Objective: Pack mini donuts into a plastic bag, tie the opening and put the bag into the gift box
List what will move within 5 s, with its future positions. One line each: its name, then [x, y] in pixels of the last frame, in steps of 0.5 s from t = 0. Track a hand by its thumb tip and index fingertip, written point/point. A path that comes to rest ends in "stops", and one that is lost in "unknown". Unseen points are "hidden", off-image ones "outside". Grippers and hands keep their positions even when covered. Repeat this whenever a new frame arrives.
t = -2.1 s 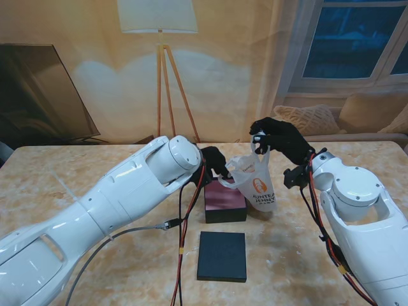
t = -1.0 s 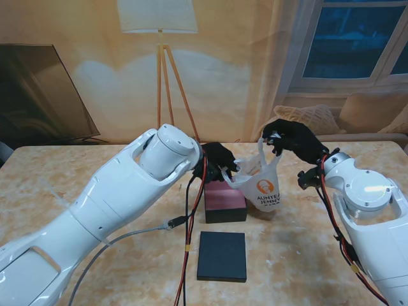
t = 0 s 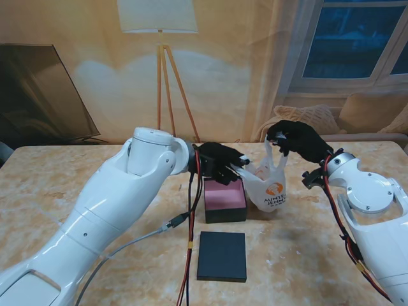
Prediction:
white plastic bag with orange logo: [265, 182] [263, 182] [267, 184] [267, 184] [274, 187] [274, 187] [273, 186] [273, 186] [273, 185] [272, 184] [270, 187]
left hand: [244, 157]/[249, 163] [245, 158]/[250, 163] [251, 155]/[259, 161] [237, 159]/[254, 157] [231, 168]/[245, 164] [236, 207]/[252, 204] [245, 218]/[268, 205] [251, 200]/[268, 182] [263, 199]/[279, 180] [265, 201]/[279, 189] [263, 205]/[271, 191]
right hand: [272, 142]/[268, 138] [272, 142]/[268, 139] [276, 143]/[272, 140] [275, 146]/[270, 143] [273, 146]/[269, 143] [269, 144]/[264, 141] [267, 142]/[262, 139] [266, 142]/[260, 139] [265, 141]/[260, 138] [266, 140]/[260, 137] [272, 143]/[266, 140]

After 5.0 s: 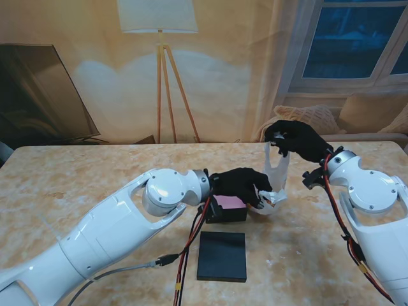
white plastic bag with orange logo: [270, 187] [268, 191] [267, 192] [268, 193] [269, 195] [264, 193] [261, 192] stops
left hand: [263, 205]/[271, 191] [254, 195]/[256, 182] [249, 178]/[252, 165] [250, 167]/[255, 153] [246, 164]/[252, 150] [235, 168]/[243, 151] [229, 176]/[240, 153] [214, 175]/[222, 153] [205, 186]/[211, 171] [210, 192]/[224, 182] [214, 186]/[228, 176]
right hand: [272, 143]/[266, 140] [278, 152]/[272, 150] [278, 162]/[273, 160] [281, 169]/[276, 163] [282, 165]/[277, 161] [274, 156]/[270, 153] [268, 149]/[264, 146] [268, 149]/[263, 146] [266, 150]/[261, 146] [264, 151]/[259, 148] [264, 153]/[259, 149]

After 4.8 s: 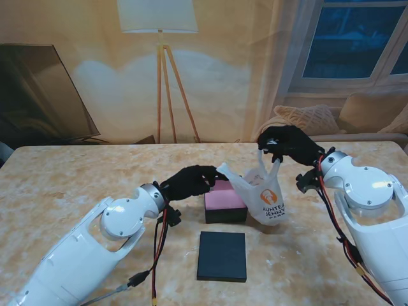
left hand: [212, 189]/[228, 178] [218, 183]/[228, 171] [225, 180]/[229, 168] [233, 178]/[233, 168] [240, 177]/[236, 168] [241, 178]/[238, 169] [241, 178]/[239, 169] [241, 179]/[239, 171] [241, 182]/[242, 177] [239, 182]/[244, 177] [243, 180]/[250, 174]
right hand: [264, 151]/[259, 148] [263, 155]/[259, 152] [262, 157]/[258, 154] [261, 158]/[257, 155] [260, 159]/[255, 156] [257, 163]/[252, 159] [255, 167]/[250, 163] [255, 168]/[249, 163] [257, 168]/[251, 162] [260, 165]/[255, 160] [262, 165]/[257, 160]

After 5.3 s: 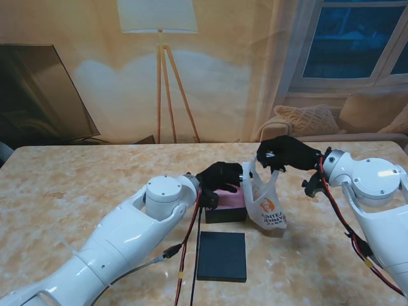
left hand: [243, 178]/[252, 175] [240, 184]/[247, 173] [242, 186]/[247, 173] [243, 188]/[249, 171] [243, 186]/[250, 170] [243, 189]/[249, 168] [242, 191]/[250, 169] [243, 191]/[251, 171] stops
right hand: [263, 164]/[258, 159] [263, 166]/[258, 161] [262, 170]/[257, 165] [261, 172]/[255, 168] [262, 171]/[255, 168] [261, 171]/[254, 168] [259, 171]/[253, 169] [259, 171]/[252, 170] [260, 169]/[254, 171] [261, 165]/[255, 174] [264, 166]/[258, 178]

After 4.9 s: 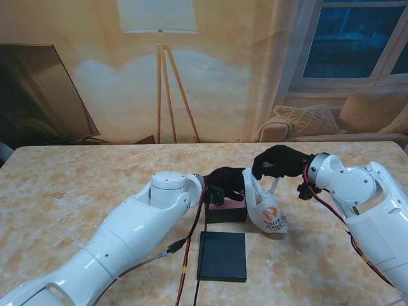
right hand: [263, 166]/[258, 178] [265, 168]/[259, 181] [264, 169]/[257, 182] [264, 169]/[256, 181] [263, 169]/[255, 181] [262, 169]/[254, 180] [261, 167]/[253, 177] [260, 165]/[252, 172] [256, 166]/[252, 166] [254, 168]/[252, 165] [252, 168]/[249, 166]

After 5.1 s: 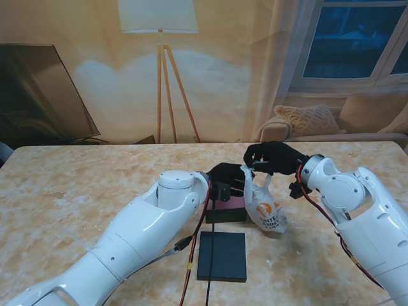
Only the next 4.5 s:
right hand: [251, 168]/[248, 166] [250, 166]/[247, 162] [250, 164]/[247, 157] [252, 165]/[248, 161] [253, 163]/[249, 158] [253, 160]/[249, 152] [254, 154]/[249, 145] [259, 152]/[256, 142] [264, 168]/[268, 164] [253, 182]/[260, 177]

